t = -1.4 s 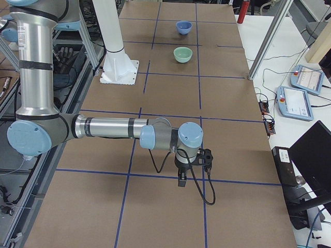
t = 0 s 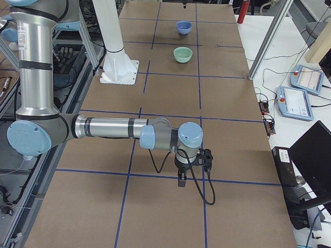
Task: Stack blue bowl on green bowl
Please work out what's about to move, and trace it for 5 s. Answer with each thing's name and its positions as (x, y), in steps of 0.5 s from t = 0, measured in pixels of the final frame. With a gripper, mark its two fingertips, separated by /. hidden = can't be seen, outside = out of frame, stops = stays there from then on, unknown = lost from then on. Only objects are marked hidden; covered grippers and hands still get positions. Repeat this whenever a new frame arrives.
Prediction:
blue bowl: (184, 27) (184, 27) (184, 27) (185, 26) (185, 25) (192, 30) (189, 39) (185, 48) (184, 50) stops
right gripper: (185, 8)/(185, 6) (185, 20)/(185, 17) (185, 21)/(185, 19) (185, 21)/(185, 19) (185, 21)/(185, 20) (190, 24)/(190, 23) (187, 33)/(186, 32) (182, 43)/(182, 42) (183, 40)/(181, 37) (184, 35)/(182, 31) outside

